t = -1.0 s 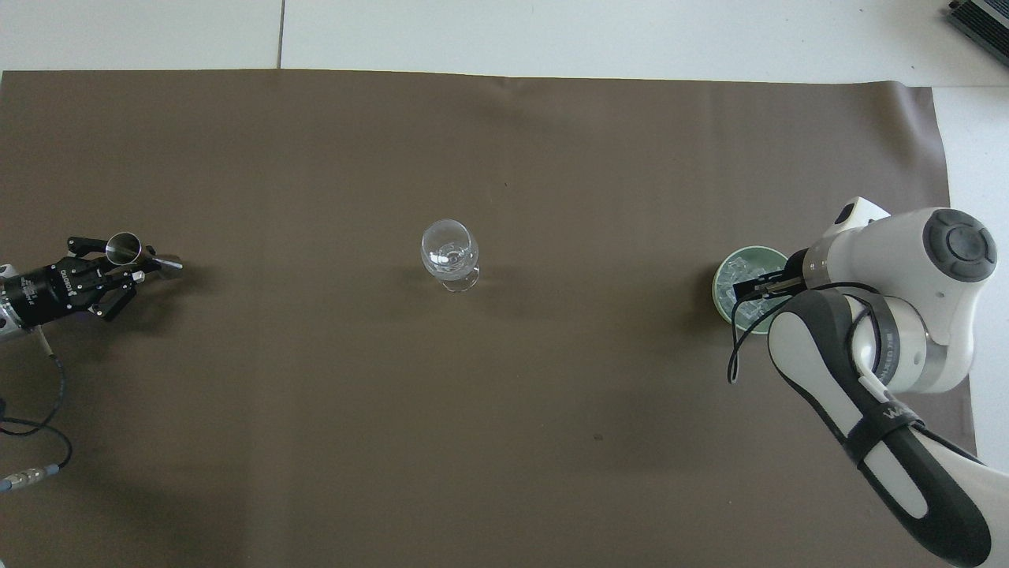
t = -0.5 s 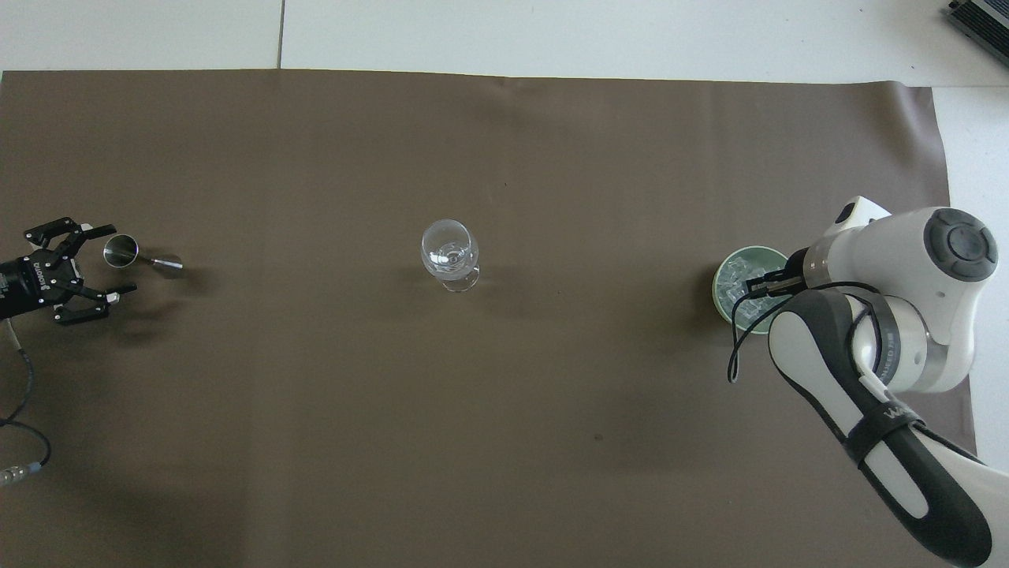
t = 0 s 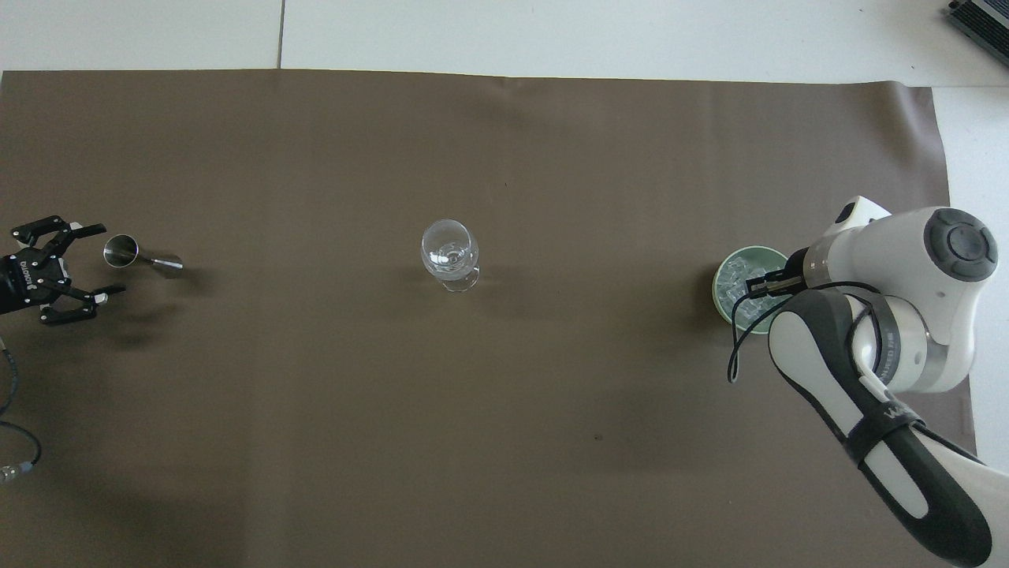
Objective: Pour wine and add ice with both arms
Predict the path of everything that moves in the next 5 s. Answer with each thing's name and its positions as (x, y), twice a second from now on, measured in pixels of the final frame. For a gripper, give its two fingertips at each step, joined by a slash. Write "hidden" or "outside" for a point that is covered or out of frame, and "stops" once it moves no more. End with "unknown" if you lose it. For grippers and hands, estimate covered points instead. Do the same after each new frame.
clear ice cube: (760, 295) (767, 289) hidden hidden (601, 237) (533, 224) (485, 229) (459, 244) (453, 247) (452, 248) hidden
robot's left gripper: (65, 228)/(83, 287) (20, 198)/(29, 271) (53, 190)/(34, 263) (86, 216)/(24, 260) (66, 221)/outside (45, 239)/outside (20, 257)/outside (38, 269)/outside (20, 286)/outside (9, 287)/outside outside
robot's right gripper: (768, 283)/(751, 287) (773, 275)/(754, 279) (797, 248)/(777, 249) (779, 230)/(756, 228) (651, 234)/(627, 228) (537, 220)/(515, 208) (485, 224)/(463, 213) (466, 229)/(445, 219) (464, 230)/(443, 220) (460, 235)/(439, 225) (456, 236)/(434, 226)

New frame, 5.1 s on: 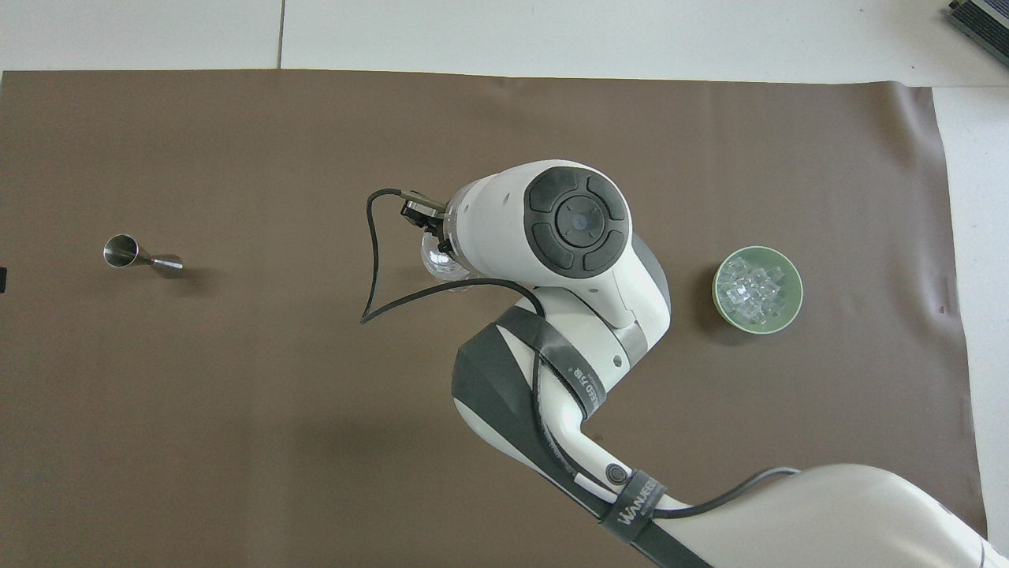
robot's left gripper: outside outside outside outside outside outside (31, 250)/outside (46, 265)/outside (44, 267)/outside (52, 269)/outside (47, 259)/outside
robot's right gripper: (456, 236)/(432, 225) (465, 240)/(424, 221) (487, 225)/(421, 196) (583, 166)/(517, 139) (655, 152)/(586, 129) (726, 155)/(651, 135) (833, 175)/(752, 159) (907, 221)/(819, 215) (959, 262)/(871, 258) (986, 278)/(898, 270) (982, 278)/(894, 271)

